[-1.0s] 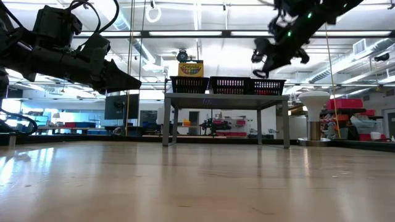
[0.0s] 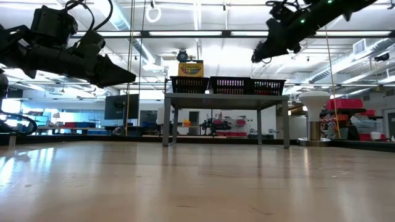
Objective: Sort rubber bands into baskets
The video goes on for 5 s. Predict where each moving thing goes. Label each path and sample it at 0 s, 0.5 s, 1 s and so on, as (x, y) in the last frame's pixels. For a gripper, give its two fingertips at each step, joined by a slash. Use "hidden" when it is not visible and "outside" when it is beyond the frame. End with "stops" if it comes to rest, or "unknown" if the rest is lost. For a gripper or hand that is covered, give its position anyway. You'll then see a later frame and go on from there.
robot's left gripper: (135, 79)/(136, 77) (120, 65)/(120, 62) (112, 59)/(113, 56) (112, 57)/(113, 54) (112, 59)/(113, 55) (113, 63)/(114, 59) stops
robot's right gripper: (255, 58)/(259, 59) (260, 49)/(260, 49) (282, 60)/(282, 60) (295, 53)/(295, 53) (299, 77)/(299, 77) (297, 94)/(298, 94) stops

